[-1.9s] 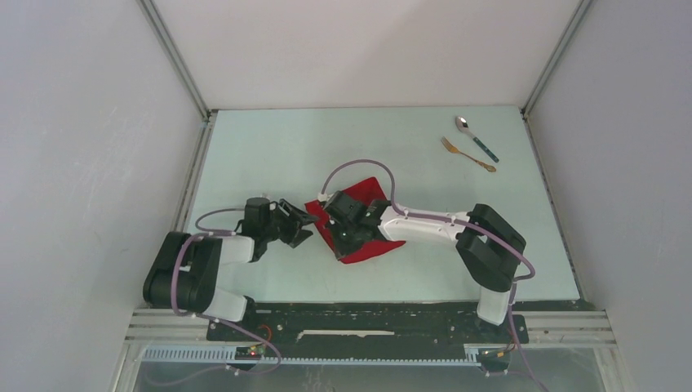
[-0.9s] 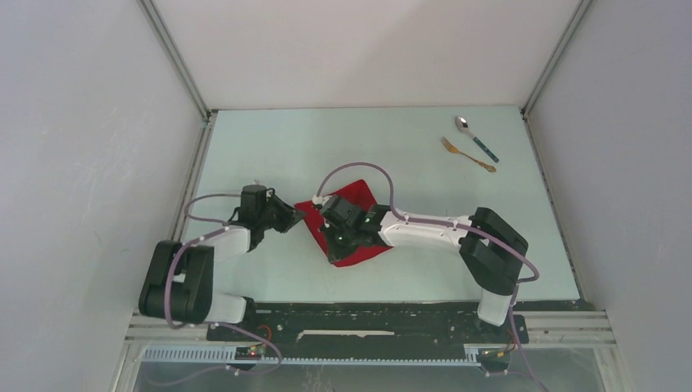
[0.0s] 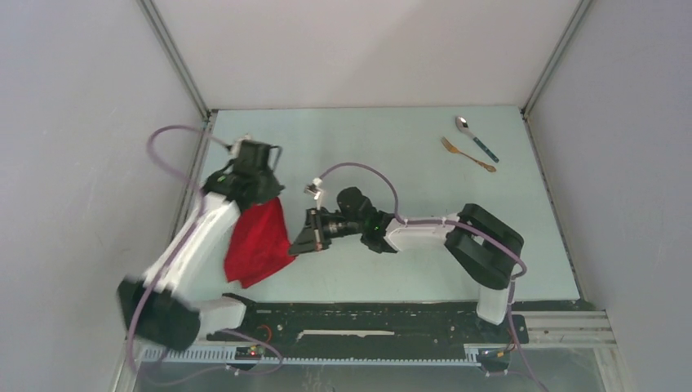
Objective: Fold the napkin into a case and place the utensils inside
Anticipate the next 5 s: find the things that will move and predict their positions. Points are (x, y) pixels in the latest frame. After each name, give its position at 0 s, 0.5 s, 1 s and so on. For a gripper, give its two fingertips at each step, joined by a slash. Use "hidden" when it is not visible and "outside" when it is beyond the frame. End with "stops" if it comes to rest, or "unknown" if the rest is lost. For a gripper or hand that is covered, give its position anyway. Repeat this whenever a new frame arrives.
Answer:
red cloth napkin: (258, 243) (296, 243) (308, 244) stops
robot's left gripper: (276, 190)/(276, 190) (330, 212)/(330, 212) (334, 204)/(358, 201) (334, 257)/(348, 257) (344, 272)/(354, 274) (349, 272)/(352, 273) (349, 274)/(352, 274) (348, 273)/(351, 273) (348, 274)/(351, 275) (352, 276)/(352, 276) (356, 273)/(356, 273)
robot's right gripper: (288, 254)/(288, 254) (342, 268)/(342, 268) (352, 271)/(359, 273) (359, 274)/(363, 275) (357, 275)/(359, 276) (356, 275)/(357, 275) stops

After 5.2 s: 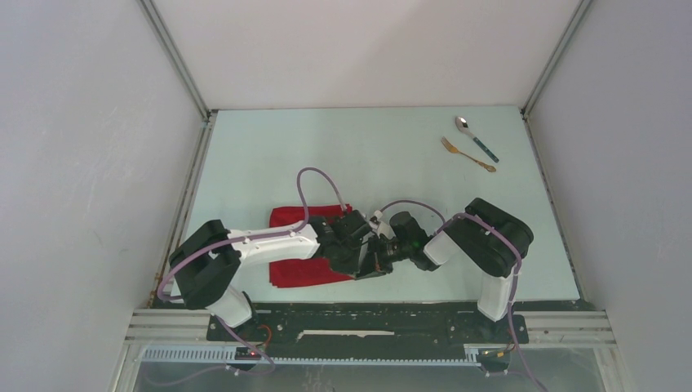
red cloth napkin: (313, 246) (313, 246) (315, 246) (318, 246) (327, 247) (331, 248) (335, 248) (336, 247) (336, 246) (338, 245) (341, 243)
robot's left gripper: (353, 274)/(355, 275) (340, 254)/(356, 256) (309, 248)/(327, 248) (302, 245)/(320, 244) (293, 244)/(310, 240) (262, 233)/(285, 222) (200, 211)/(226, 189) (190, 212)/(218, 191) (193, 211)/(220, 192) (201, 216)/(229, 197) (252, 240)/(276, 223)
robot's right gripper: (354, 277)/(354, 277) (356, 278)/(362, 279) (347, 276)/(354, 277) (358, 275)/(358, 275) (379, 267)/(379, 267) (375, 249)/(392, 246) (293, 281)/(314, 274) (297, 286)/(318, 277) (305, 287)/(321, 279) (318, 280)/(318, 280) (325, 276)/(325, 276)

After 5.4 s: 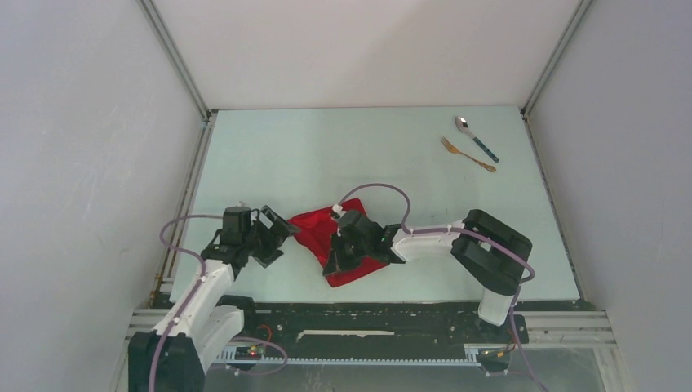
robot's left gripper: (282, 251)/(298, 230) (296, 240)/(303, 226) (299, 226)/(302, 220) (295, 234)/(306, 218) (293, 239)/(306, 223) (296, 227)/(300, 223) (314, 215)/(314, 215) (333, 213)/(333, 213) (337, 212)/(337, 212) stops
robot's right gripper: (326, 272)/(326, 272) (326, 269)/(326, 269) (330, 270)/(330, 270) (330, 269)/(330, 269) (330, 268)/(330, 268) (330, 270)/(330, 270) (339, 275)/(339, 275) (347, 273)/(347, 273) (352, 271)/(354, 272) (353, 260)/(369, 254) (354, 255)/(365, 249)

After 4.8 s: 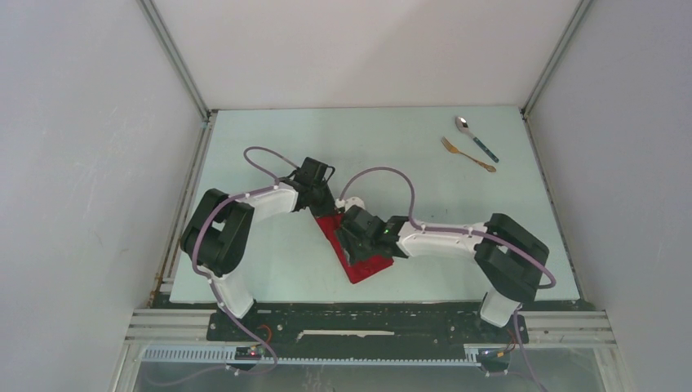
robot's left gripper: (337, 212)/(338, 211) (330, 206)/(345, 199) (332, 207)/(334, 205) (338, 210)/(339, 210) (343, 207)/(345, 206) (343, 208)/(345, 206) (340, 203)/(348, 199) (335, 218)/(345, 213) (358, 256)/(365, 255) (349, 271)/(354, 270) (334, 260)/(351, 259)
robot's right gripper: (349, 256)/(364, 247) (365, 249)/(368, 247) (368, 246)/(373, 245) (364, 248)/(368, 246) (362, 249)/(367, 247) (366, 252)/(370, 252) (367, 253)/(372, 252) (365, 257)/(369, 257) (383, 245)/(394, 247) (384, 258)/(389, 260) (372, 280)/(372, 280)

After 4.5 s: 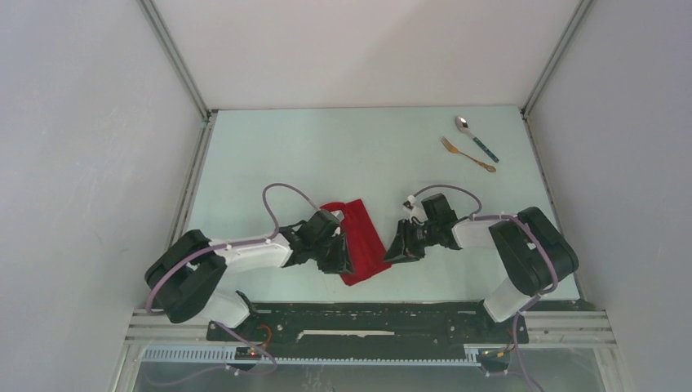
red cloth napkin: (355, 241) (350, 252) (349, 254) (349, 254) (348, 253) (346, 251) (348, 251) (349, 251) (351, 252) (357, 250) (372, 245)
robot's left gripper: (348, 271)/(354, 270) (332, 258)/(351, 258) (364, 276)/(385, 284) (368, 287)/(383, 293) (365, 289)/(376, 294) (365, 287)/(365, 287) (365, 282)/(365, 282) (366, 281)/(366, 281) (367, 280)/(367, 280) (371, 278)/(371, 278) (398, 273)/(398, 273)
robot's right gripper: (384, 259)/(388, 260) (369, 284)/(370, 284) (398, 246)/(411, 254) (411, 254)/(425, 261) (413, 255)/(426, 261) (403, 256)/(418, 264) (373, 244)/(385, 255) (367, 237)/(375, 246) (373, 225)/(377, 229) (379, 222)/(379, 222) (394, 216)/(394, 216)

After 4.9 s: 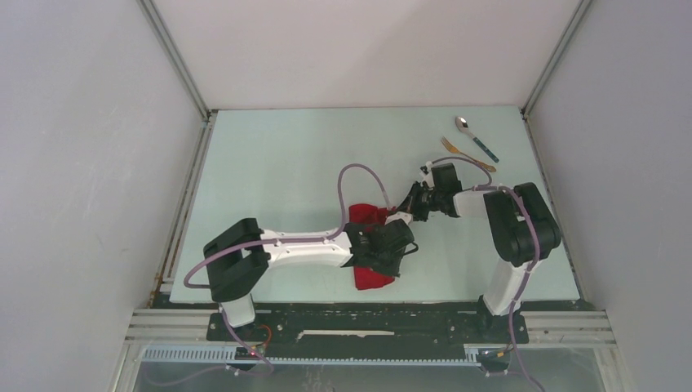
red cloth napkin: (372, 245) (369, 246) (358, 250) (345, 256) (335, 254) (339, 253) (342, 253) stops
robot's left gripper: (397, 273)/(397, 273) (385, 273)/(385, 273) (375, 279)/(375, 279) (366, 283)/(366, 283) (351, 287)/(357, 289) (330, 267)/(342, 269) (314, 260)/(322, 257) (323, 249)/(330, 247) (307, 242)/(320, 238) (318, 220)/(322, 218) (319, 221)/(322, 219)
robot's right gripper: (393, 215)/(393, 215) (387, 212)/(387, 212) (368, 213)/(368, 213) (351, 218)/(351, 218) (338, 217)/(338, 217) (337, 216)/(337, 216) (336, 218)/(336, 218) stops

